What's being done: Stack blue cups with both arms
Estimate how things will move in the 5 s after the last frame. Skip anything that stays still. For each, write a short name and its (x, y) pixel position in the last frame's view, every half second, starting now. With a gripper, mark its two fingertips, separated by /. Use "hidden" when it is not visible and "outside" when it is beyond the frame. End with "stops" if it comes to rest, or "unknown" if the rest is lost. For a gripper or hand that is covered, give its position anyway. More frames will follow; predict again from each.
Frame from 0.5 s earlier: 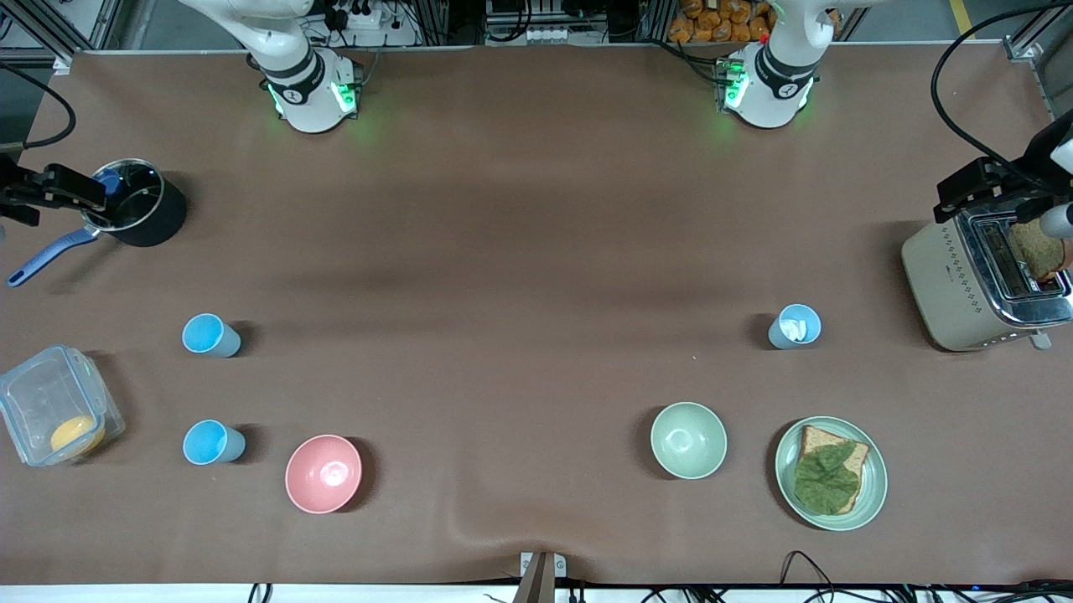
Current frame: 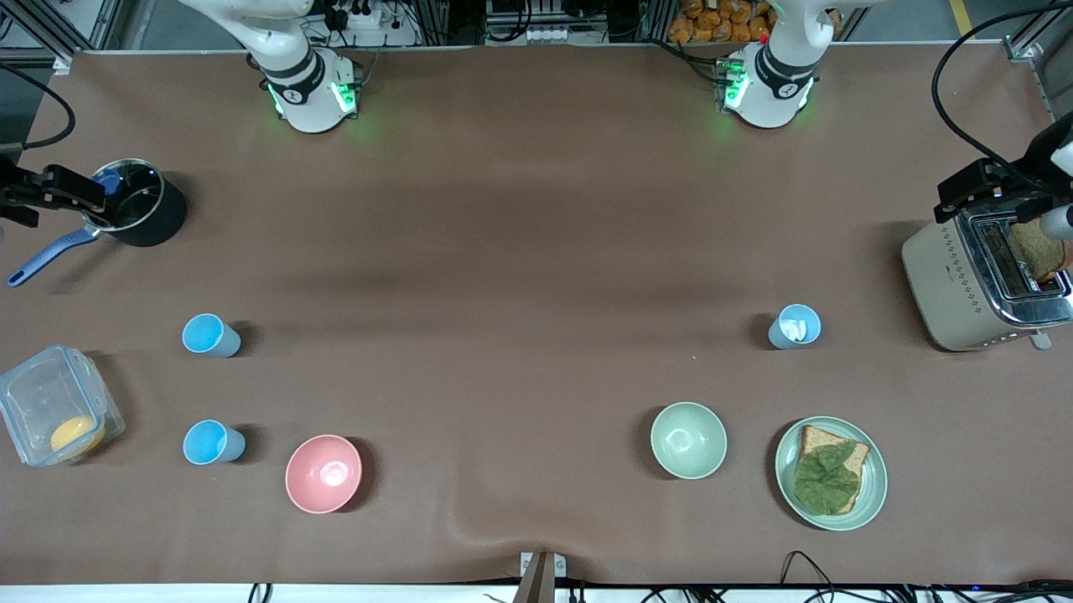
blue cup: (211, 335) (211, 335) (211, 335) (213, 335) (214, 335) (215, 335) (222, 341) (225, 343) (226, 343) (225, 344) (245, 342)
pale blue cup with white contents: (795, 327) (795, 327) (795, 327) (795, 327) (795, 327) (776, 332) (691, 318) (585, 290) (529, 274) stops
robot's left gripper: (941, 218)/(1015, 217) (890, 274)/(952, 273) (844, 317)/(896, 316) (818, 331)/(866, 331) (797, 337)/(835, 337) (790, 336)/(797, 336) (709, 323)/(711, 322) (582, 283)/(584, 283) (539, 270)/(541, 270) (519, 282)/(542, 272) (550, 295)/(597, 275)
robot's right gripper: (41, 221)/(111, 216) (45, 223)/(114, 219) (104, 293)/(159, 291) (155, 329)/(200, 326) (177, 334)/(219, 330) (192, 335)/(216, 333) (206, 344)/(207, 344) (205, 346)/(207, 346) (207, 346)/(208, 346) (205, 346)/(206, 345) (214, 347)/(215, 347)

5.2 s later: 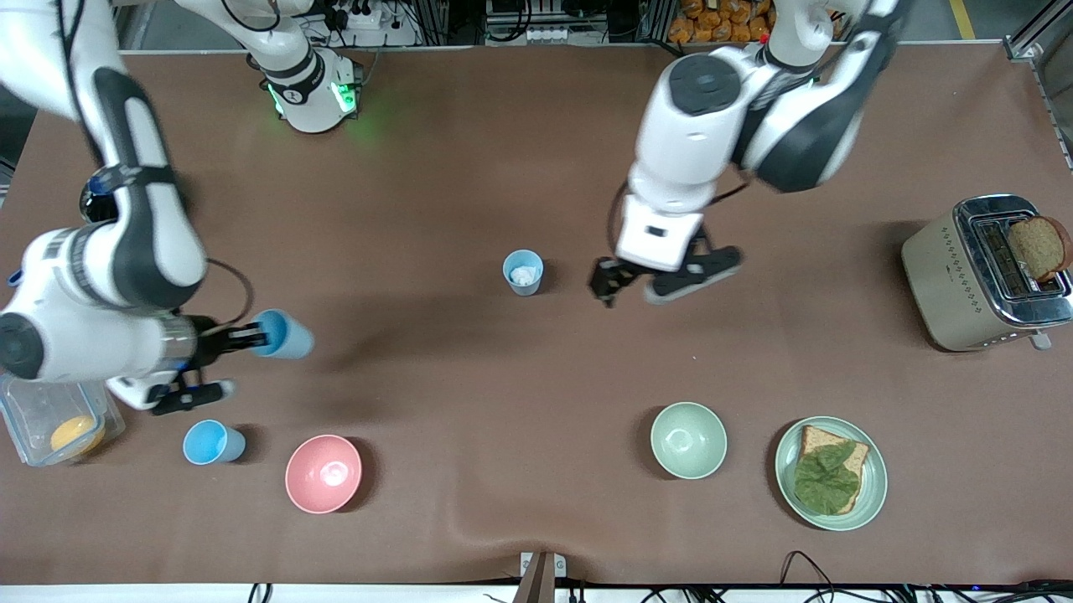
blue cup: (283, 335) (426, 282) (478, 262) (496, 262) (514, 263) stops
robot's left gripper: (606, 302)/(657, 281) (751, 296)/(810, 279) (867, 271)/(936, 264) (899, 241)/(970, 233) (910, 226)/(984, 220) stops
robot's right gripper: (260, 341)/(261, 340) (417, 287)/(419, 287) (464, 263)/(466, 263) (495, 256)/(497, 255) (497, 262)/(499, 262) (503, 257)/(507, 257) (462, 269)/(502, 270) (315, 290)/(366, 287) (146, 267)/(207, 263) (74, 232)/(138, 233) (64, 221)/(128, 223)

